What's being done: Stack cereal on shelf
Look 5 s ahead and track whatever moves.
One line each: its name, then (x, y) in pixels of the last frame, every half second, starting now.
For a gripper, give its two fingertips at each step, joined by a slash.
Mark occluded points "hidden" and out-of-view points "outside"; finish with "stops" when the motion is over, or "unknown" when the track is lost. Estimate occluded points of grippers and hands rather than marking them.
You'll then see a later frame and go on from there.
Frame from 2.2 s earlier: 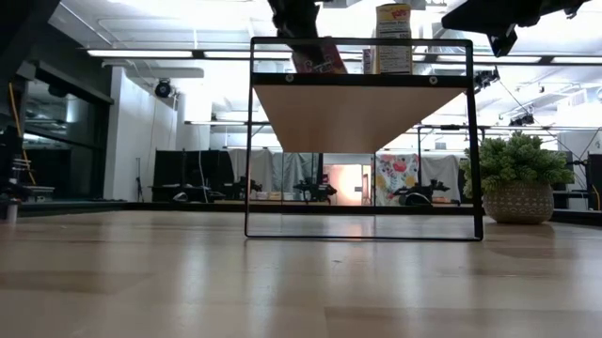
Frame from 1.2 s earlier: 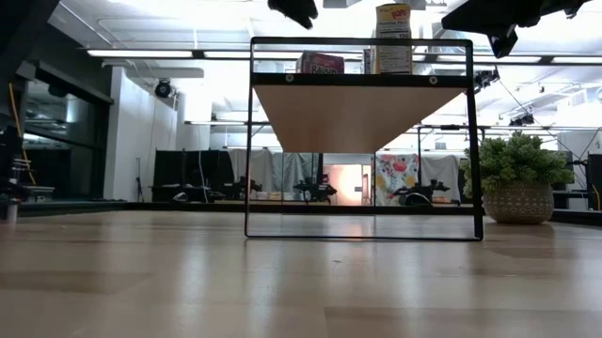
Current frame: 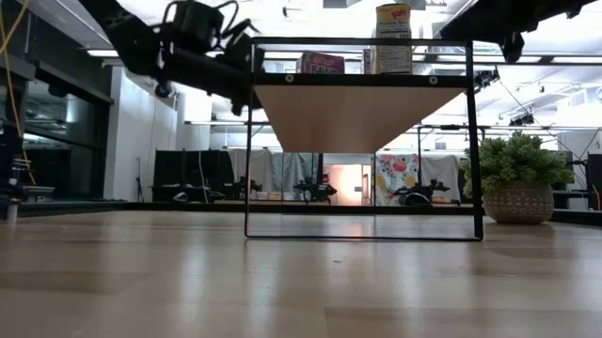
robot's left gripper: (293, 99)/(293, 99) (305, 98)/(305, 98) (311, 90)/(311, 90) (312, 58)/(312, 58) (233, 22)/(233, 22) (216, 13)/(216, 13) stops
robot's right gripper: (441, 34)/(441, 34) (442, 39)/(442, 39) (443, 39)/(443, 39) (443, 38)/(443, 38) (441, 35)/(441, 35) outside/(449, 8) outside outside outside outside outside

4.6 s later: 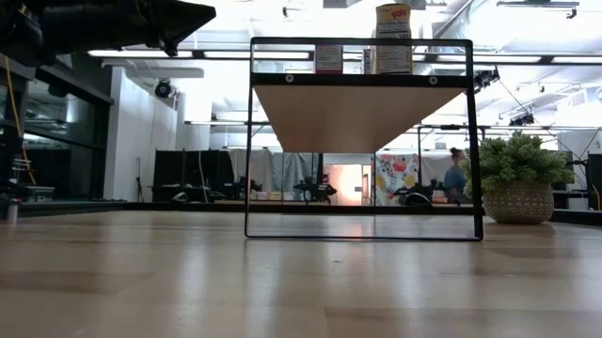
yellow Corn Pops box: hidden hidden hidden hidden hidden hidden (309, 2) (327, 16) (338, 22) (346, 26) (347, 29)
robot's right gripper: outside outside outside outside outside outside outside outside outside/(362, 1) outside/(365, 10) (347, 13)/(364, 21)

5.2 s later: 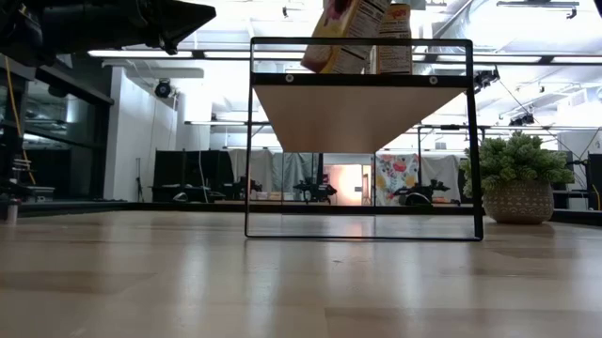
yellow Corn Pops box: (347, 31) (343, 37) (335, 39) (331, 39) (330, 39) (330, 39) (328, 39) (316, 39) (315, 39) (320, 40) (325, 41)
robot's left gripper: (216, 10)/(216, 10) (216, 10)/(216, 10) (216, 10)/(216, 10) (216, 10)/(216, 10) (216, 11)/(216, 11) (220, 15)/(220, 15) (234, 35)/(234, 35) (259, 50)/(259, 50) (283, 69)/(283, 69) (302, 87)/(302, 87) (317, 94)/(317, 94)
robot's right gripper: (344, 14)/(360, 22) (332, 10)/(368, 29) (318, 8)/(353, 29) outside/(352, 17) outside (417, 7)/(417, 7) (380, 37)/(380, 37) (350, 47)/(350, 47) (358, 28)/(358, 28) (402, 22)/(402, 22) (410, 50)/(410, 50)

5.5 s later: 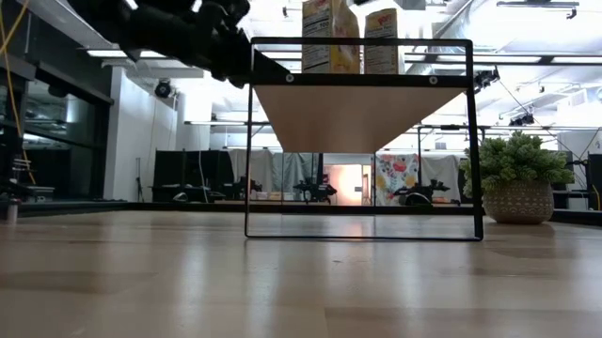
robot's left gripper: (289, 74)/(289, 74) (287, 76)/(287, 76) (288, 75)/(288, 75) (289, 72)/(289, 72) (290, 70)/(290, 70) (294, 63)/(294, 63) (314, 83)/(314, 83) (314, 84)/(314, 84) (311, 96)/(311, 96) (312, 89)/(312, 89) (316, 74)/(316, 74)
robot's right gripper: (359, 8)/(359, 8) (321, 18)/(321, 18) (329, 34)/(329, 34) (338, 41)/(338, 41) (351, 28)/(351, 28) (387, 36)/(387, 36) (396, 46)/(396, 46) (435, 68)/(435, 68) (444, 50)/(444, 50) (437, 89)/(437, 89) (408, 80)/(408, 80)

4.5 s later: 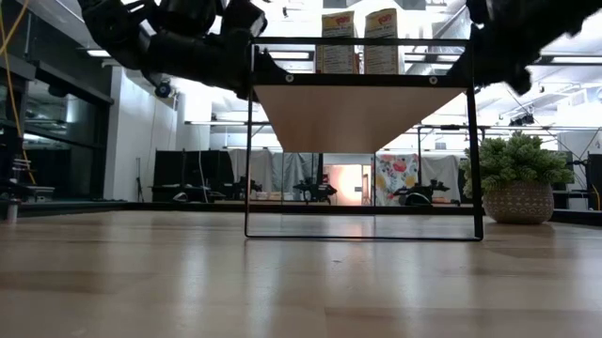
robot's left gripper: (312, 89)/(312, 89) (316, 74)/(316, 74) (320, 63)/(320, 63) (319, 65)/(319, 65) (317, 77)/(317, 77) (315, 78)/(315, 78) (266, 33)/(266, 33) (194, 28)/(194, 28) (163, 47)/(163, 47) (151, 47)/(151, 47) (148, 42)/(148, 42)
robot's right gripper: (437, 89)/(437, 89) (408, 80)/(408, 80) (399, 83)/(399, 83) (401, 80)/(401, 80) (407, 77)/(407, 77) (397, 75)/(397, 75) (414, 63)/(414, 63) (418, 70)/(418, 70) (419, 71)/(419, 71) (423, 65)/(423, 65) (427, 58)/(427, 58)

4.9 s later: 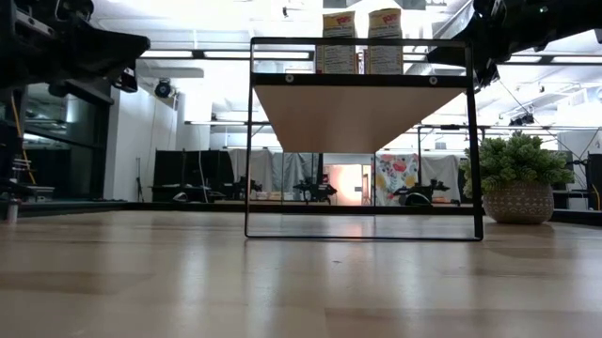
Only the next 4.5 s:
robot's left gripper: (149, 44)/(149, 44) (144, 45)/(144, 45) (142, 52)/(142, 52) stops
robot's right gripper: (427, 57)/(427, 57) (429, 58)/(429, 58) (447, 76)/(447, 76) (454, 87)/(454, 87) (458, 132)/(458, 132) stops

